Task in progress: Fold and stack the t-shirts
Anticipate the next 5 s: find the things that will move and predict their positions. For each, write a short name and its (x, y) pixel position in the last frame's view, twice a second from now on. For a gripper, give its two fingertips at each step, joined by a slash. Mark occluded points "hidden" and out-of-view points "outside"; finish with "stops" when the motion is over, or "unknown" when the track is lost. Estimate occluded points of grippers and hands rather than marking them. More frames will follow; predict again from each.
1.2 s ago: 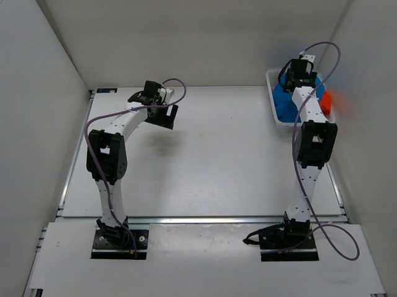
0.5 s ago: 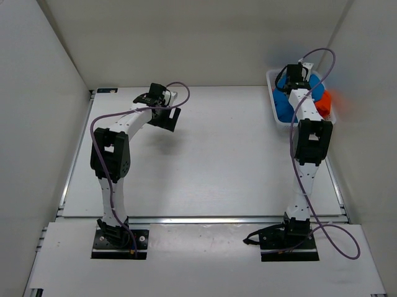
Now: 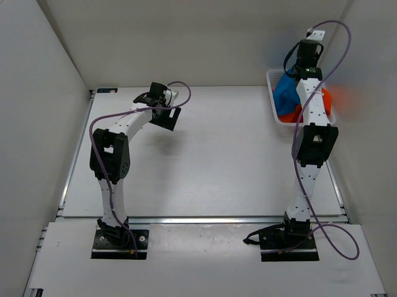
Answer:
blue t-shirt: (294, 92) (292, 55) (239, 95) (185, 146) (185, 146) (187, 141) (195, 119) (200, 113) (199, 122) (195, 128) (193, 132)
left gripper: (179, 109)/(168, 106) (163, 90)/(152, 91) (154, 98)/(143, 99) (169, 125)/(159, 124) (213, 161)/(209, 156) (209, 147)/(207, 144) (206, 67)/(203, 65) (176, 36)/(168, 33) (172, 70)/(161, 65) (210, 113)/(201, 106) (230, 140)/(224, 134)
right gripper: (297, 71)/(300, 71) (300, 22)/(303, 24) (273, 43)/(282, 47) (246, 92)/(261, 96) (251, 125)/(264, 128) (272, 129)/(284, 135) (266, 130)/(279, 136) (262, 129)/(274, 134) (261, 129)/(273, 134) (263, 134)/(275, 139) (262, 138)/(274, 143)

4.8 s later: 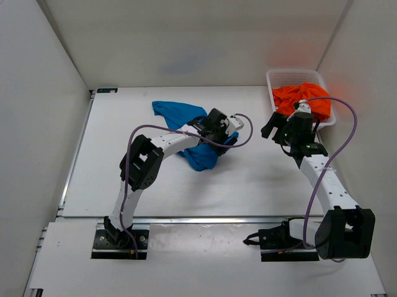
blue t-shirt: (193, 132) (193, 132) (202, 126) (206, 107) (192, 119) (185, 129) (197, 126) (220, 120) (209, 132) (207, 135) (207, 135)
left gripper: (235, 141)/(228, 133) (219, 137)/(217, 135) (222, 88)/(219, 86) (181, 50)/(178, 48) (152, 87)/(149, 86) (144, 116)/(141, 115) (140, 118)/(137, 117) (136, 127)/(134, 126) (140, 151)/(137, 150) (141, 157)/(138, 156) (141, 158)/(139, 157)
right gripper: (264, 137)/(276, 142) (258, 141)/(270, 145) (246, 140)/(259, 144) (237, 132)/(251, 135) (229, 130)/(241, 133) (230, 134)/(236, 135) (242, 112)/(244, 114) (265, 60)/(267, 63) (237, 91)/(247, 92) (240, 142)/(248, 142) (238, 156)/(249, 159)

